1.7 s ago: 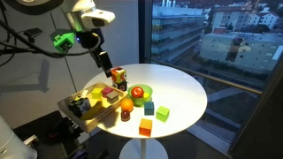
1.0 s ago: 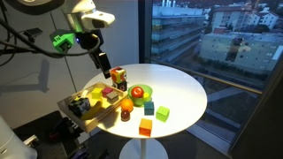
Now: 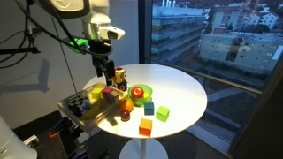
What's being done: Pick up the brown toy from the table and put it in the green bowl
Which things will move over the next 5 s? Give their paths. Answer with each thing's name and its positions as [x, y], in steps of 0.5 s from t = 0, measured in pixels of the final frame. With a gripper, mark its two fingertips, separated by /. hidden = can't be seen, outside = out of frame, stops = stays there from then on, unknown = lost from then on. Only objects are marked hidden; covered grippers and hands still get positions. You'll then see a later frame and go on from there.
gripper: [109, 85]/[100, 77] [115, 93]/[106, 85] [124, 98]/[112, 92] [128, 102]/[115, 96] [128, 102]/[115, 95] [129, 105]/[116, 99] [132, 110]/[118, 104] [131, 113]/[117, 108] [132, 116]/[117, 111] [129, 118]/[119, 115] [129, 116]/[120, 113]

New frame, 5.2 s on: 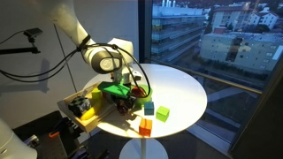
brown round toy: [123, 109] [125, 99] [126, 88] [129, 80] [131, 76] [133, 77] [135, 79] [137, 83] [137, 87] [137, 91] [137, 91]
gripper: [127, 113]/[119, 110] [127, 104]/[119, 100] [129, 93]/[121, 89] [133, 81]/[125, 78] [135, 79]/[128, 76] [136, 80]/[129, 77] [138, 82]/[131, 79] [140, 86]/[133, 83] [140, 89]/[133, 86] [142, 90]/[131, 84] [143, 87]/[132, 82]

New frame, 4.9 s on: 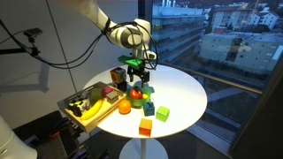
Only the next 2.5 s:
gripper: [142, 87]/[132, 82] [140, 86]/[130, 81] [133, 86]/[122, 81] [126, 85]/[114, 80] [119, 82]/[107, 77] [115, 76]/[104, 72]

